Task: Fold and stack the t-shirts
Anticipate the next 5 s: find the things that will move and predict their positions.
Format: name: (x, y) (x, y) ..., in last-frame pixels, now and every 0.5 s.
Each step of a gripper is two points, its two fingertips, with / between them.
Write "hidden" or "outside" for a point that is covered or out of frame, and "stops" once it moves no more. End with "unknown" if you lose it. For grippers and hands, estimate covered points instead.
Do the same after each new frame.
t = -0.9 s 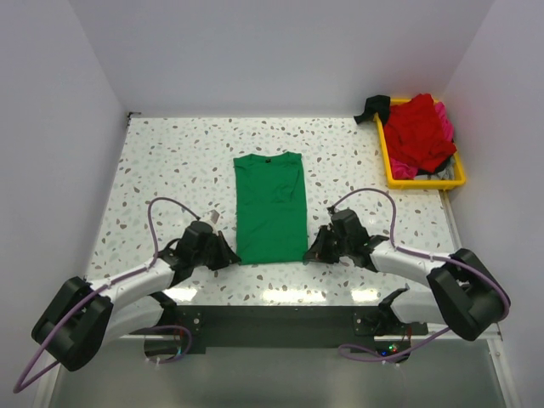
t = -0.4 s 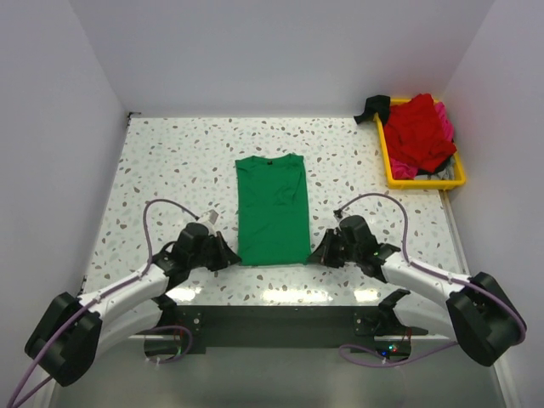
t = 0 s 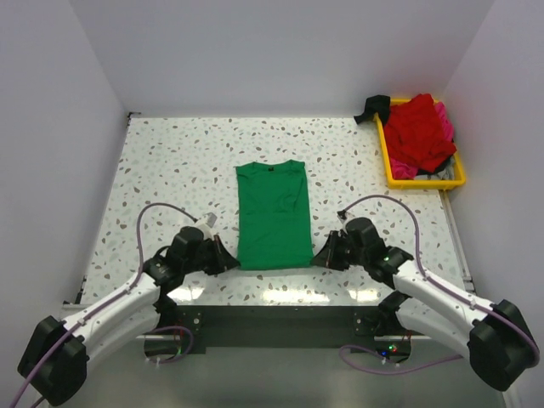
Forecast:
green t-shirt: (274, 216) (273, 204) (274, 188) (273, 177) (272, 173) stops
robot's left gripper: (238, 263)/(238, 263) (247, 224)/(247, 224) (244, 170)/(244, 170) (237, 154)/(240, 151) (229, 141)/(233, 136) (249, 144)/(252, 142) (237, 149)/(240, 146) (226, 144)/(234, 137) (238, 170)/(250, 164) (232, 178)/(245, 173) (241, 175)/(249, 172)
robot's right gripper: (312, 262)/(312, 262) (304, 225)/(305, 225) (304, 169)/(304, 169) (294, 135)/(300, 138) (298, 139)/(306, 143) (277, 148)/(283, 151) (290, 139)/(294, 144) (288, 132)/(293, 139) (299, 127)/(305, 133) (299, 159)/(306, 165) (301, 163)/(309, 168)

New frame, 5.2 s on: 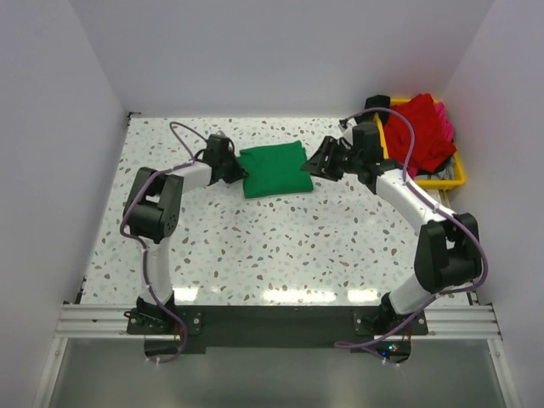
green t-shirt: (275, 171) (224, 180) (172, 212) (150, 238) (142, 247) (141, 248) (139, 248) (131, 245) stops
robot's left gripper: (246, 175)/(246, 175) (196, 192)/(196, 192) (146, 235)/(146, 235) (129, 266)/(129, 266) (119, 276)/(116, 245) (144, 259)/(155, 231) (145, 260)/(156, 234) (136, 255)/(148, 230) (134, 253)/(146, 227) (198, 207)/(223, 192) (244, 207)/(271, 203)
robot's right gripper: (301, 168)/(310, 172) (299, 181)/(308, 184) (286, 191)/(295, 193) (287, 206)/(296, 207) (290, 209)/(299, 210) (289, 210)/(299, 211) (289, 211)/(299, 211) (289, 212)/(298, 212) (289, 212)/(299, 212) (289, 208)/(309, 207) (301, 198)/(325, 198)

